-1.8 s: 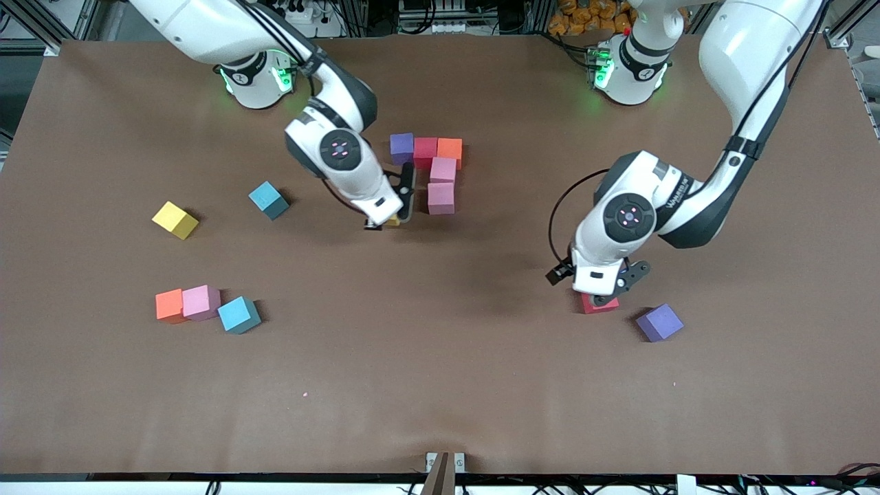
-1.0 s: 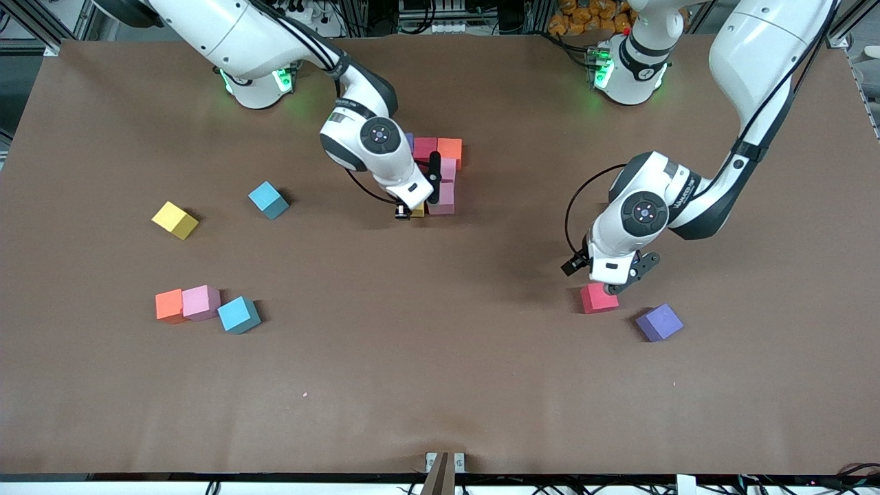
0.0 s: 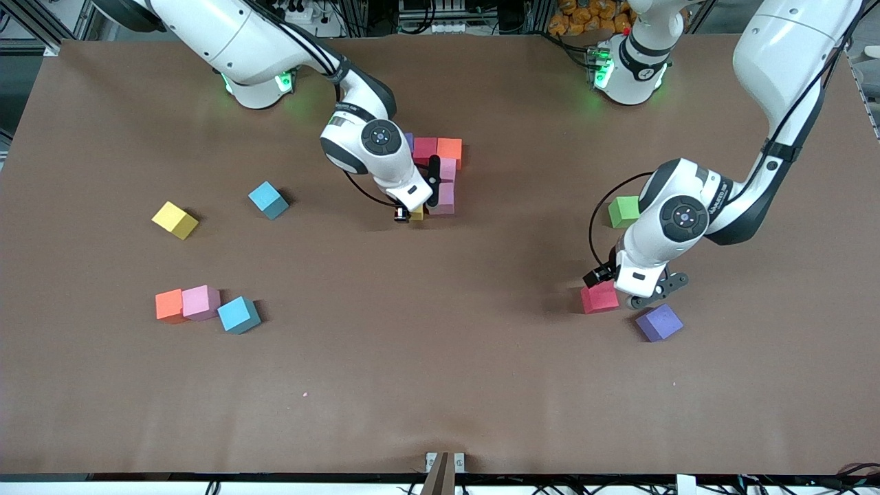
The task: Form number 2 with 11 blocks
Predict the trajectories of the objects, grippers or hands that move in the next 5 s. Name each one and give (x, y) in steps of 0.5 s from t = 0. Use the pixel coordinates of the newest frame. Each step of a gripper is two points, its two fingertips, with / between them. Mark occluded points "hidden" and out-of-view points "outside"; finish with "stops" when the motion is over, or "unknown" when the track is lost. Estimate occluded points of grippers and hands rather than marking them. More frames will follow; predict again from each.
red block: (600, 297) (600, 297) (600, 297) (600, 297) (600, 297) (598, 298) (585, 293) (569, 286) (547, 276) (517, 263) (470, 236)
robot's left gripper: (593, 282)/(625, 265) (586, 296)/(617, 280) (585, 303)/(618, 288) (587, 303)/(620, 290) (591, 301)/(613, 293) (589, 302)/(610, 292) (579, 299)/(598, 286) (563, 292)/(579, 276) (541, 282)/(554, 263) (513, 271)/(522, 250) (466, 245)/(472, 223)
robot's right gripper: (406, 217)/(408, 198) (407, 216)/(409, 198) (408, 215)/(410, 196) (408, 215)/(410, 196) (410, 213)/(412, 194) (411, 211)/(413, 193) (410, 214)/(413, 188) (409, 216)/(414, 184) (401, 209)/(405, 176) (347, 234)/(356, 198) (266, 296)/(276, 258)

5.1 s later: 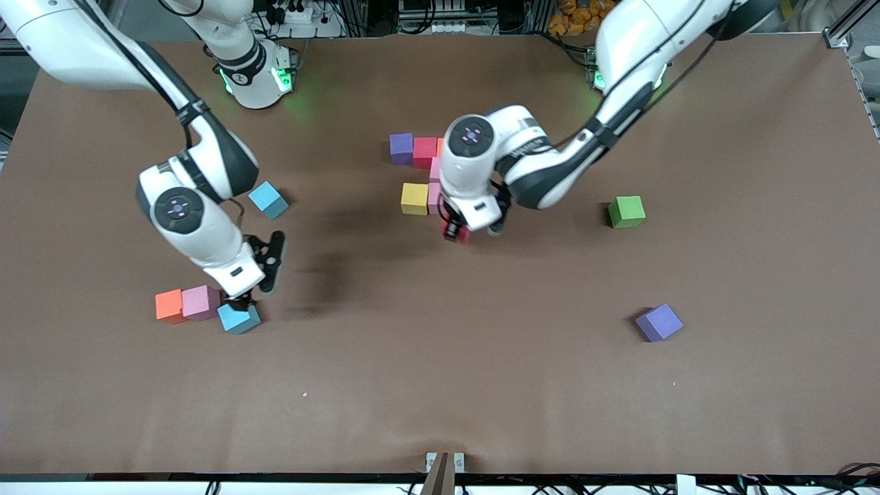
red block: (457, 227) (419, 203) (393, 186) (386, 182) (388, 187) (390, 193) stops
light blue block: (239, 315) (239, 315) (239, 315) (241, 315) (241, 316) (240, 319) (238, 323) (238, 323) (244, 322) (267, 318) (295, 304)
robot's left gripper: (452, 234)/(459, 213) (412, 209)/(418, 187) (389, 193)/(392, 172) (383, 190)/(385, 169) (383, 190)/(386, 170) (390, 201)/(391, 181) (390, 203)/(392, 183) (393, 208)/(395, 185) (386, 208)/(389, 177) (390, 205)/(393, 172) (455, 262)/(449, 225)
robot's right gripper: (251, 304)/(260, 266) (237, 325)/(239, 289) (232, 332)/(231, 297) (237, 335)/(235, 300) (240, 336)/(239, 304) (238, 336)/(238, 315) (237, 338)/(238, 317) (237, 338)/(238, 316) (239, 337)/(241, 316) (262, 334)/(266, 312) (289, 320)/(300, 299)

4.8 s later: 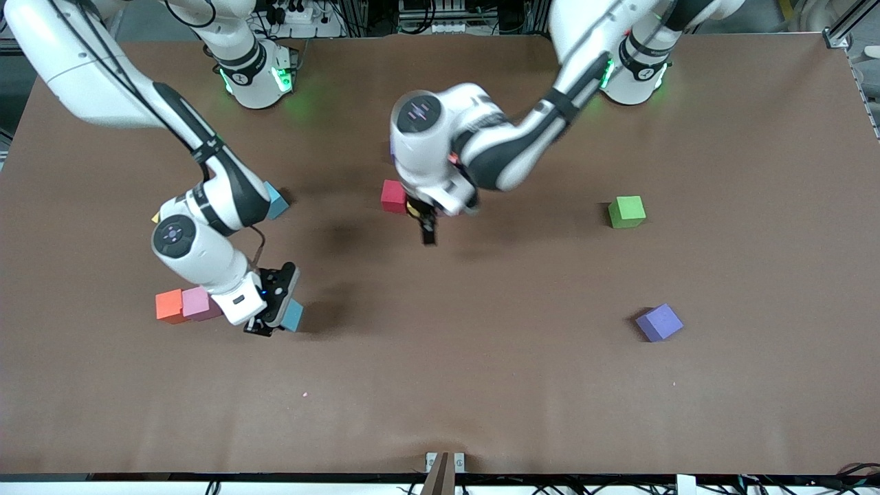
light blue block: (286, 313) (315, 283) (360, 250) (370, 240) (379, 233) (387, 230) (387, 230) (386, 231) (385, 231) (388, 228) (391, 225)
robot's left gripper: (427, 238)/(424, 203) (511, 291)/(501, 253) (575, 309)/(565, 269) (619, 314)/(619, 274) (628, 313)/(646, 280) (637, 319)/(664, 292) (646, 324)/(675, 301) (647, 330)/(676, 307) (678, 331)/(710, 307) (698, 317)/(732, 291) (697, 282)/(735, 261)
robot's right gripper: (280, 329)/(289, 307) (306, 292)/(322, 274) (350, 254)/(370, 243) (370, 235)/(391, 233) (378, 237)/(398, 236) (381, 236)/(402, 236) (377, 235)/(398, 235) (377, 234)/(398, 236) (377, 234)/(398, 236) (378, 233)/(399, 235) (383, 228)/(403, 230)

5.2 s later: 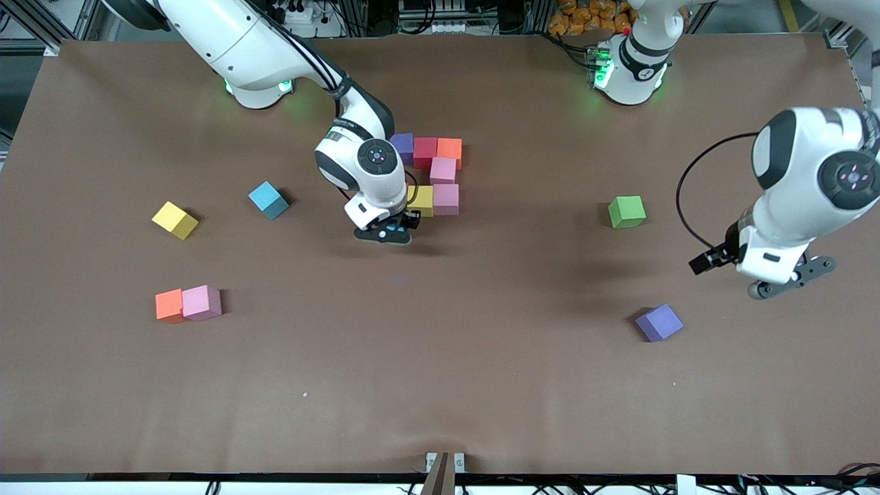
robot's left gripper: (699, 270)/(739, 252) (693, 254)/(736, 238) (698, 232)/(747, 224) (691, 263)/(738, 258) (673, 296)/(715, 291) (660, 313)/(697, 302) (652, 327)/(685, 311) (647, 326)/(679, 310) stops
robot's right gripper: (383, 228)/(404, 230) (383, 228)/(403, 230) (383, 228)/(403, 230) (379, 227)/(405, 229) (374, 225)/(407, 228) (366, 223)/(402, 228) (295, 247)/(334, 242) (226, 281)/(261, 259) (205, 307)/(218, 270) (187, 313)/(189, 276) (195, 320)/(195, 285)

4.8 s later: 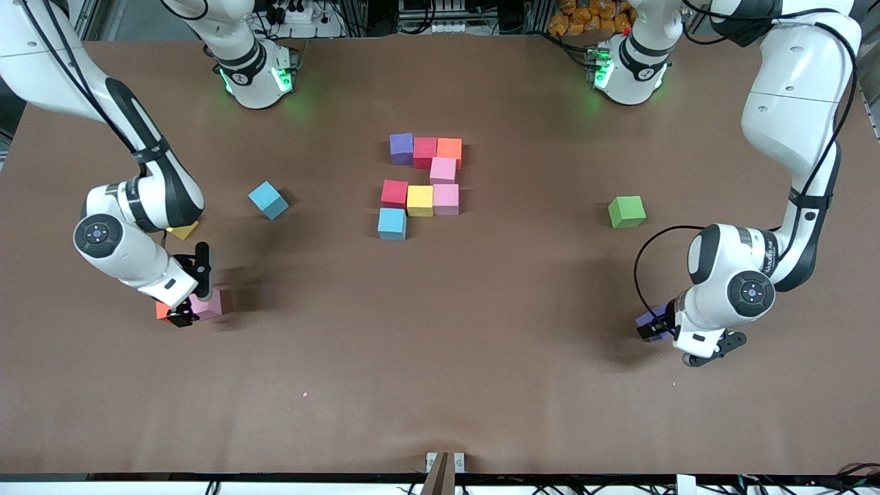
pink block: (201, 302) (204, 305) (211, 310) (252, 311) (315, 298) (372, 264) (374, 261) (379, 259) (385, 256) (389, 253) (390, 250)
purple block: (659, 323) (662, 323) (672, 327) (677, 329) (679, 325) (687, 318) (673, 313) (653, 309) (633, 305) (619, 301) (615, 296)
robot's left gripper: (646, 331)/(678, 315) (651, 330)/(671, 319) (660, 334)/(680, 323) (668, 335)/(687, 325) (670, 333)/(689, 322) (678, 325)/(698, 314) (664, 321)/(683, 308) (642, 318)/(659, 303) (619, 315)/(632, 298) (615, 315)/(625, 295) (618, 311)/(622, 289)
robot's right gripper: (194, 319)/(194, 283) (195, 321)/(196, 287) (196, 324)/(197, 301) (240, 325)/(246, 301) (303, 304)/(318, 285) (357, 262)/(380, 255) (360, 258)/(384, 256) (379, 246)/(402, 247) stops

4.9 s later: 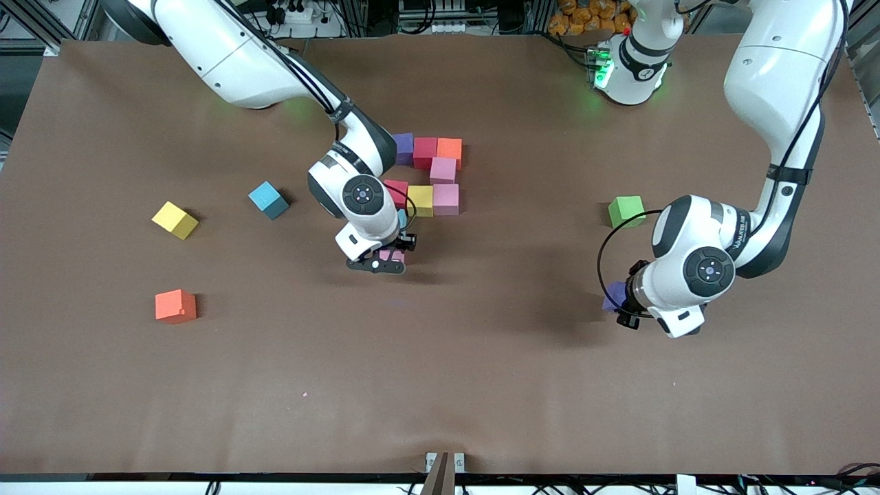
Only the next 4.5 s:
purple block: (620, 297) (584, 290) (541, 282) (507, 287) (473, 282) (449, 274) (437, 266) (425, 258) (421, 256) (418, 255)
robot's left gripper: (619, 312)/(624, 289) (585, 303)/(587, 280) (540, 293)/(543, 271) (507, 297)/(507, 275) (471, 293)/(470, 272) (447, 280)/(447, 259) (433, 271)/(431, 251) (424, 265)/(422, 245) stops
robot's right gripper: (379, 248)/(402, 250) (379, 248)/(402, 249) (371, 248)/(406, 251) (354, 245)/(392, 249) (282, 240)/(327, 242) (145, 231)/(202, 233) (49, 220)/(111, 219) (45, 214)/(108, 212) (51, 207)/(114, 205) (44, 211)/(104, 209)

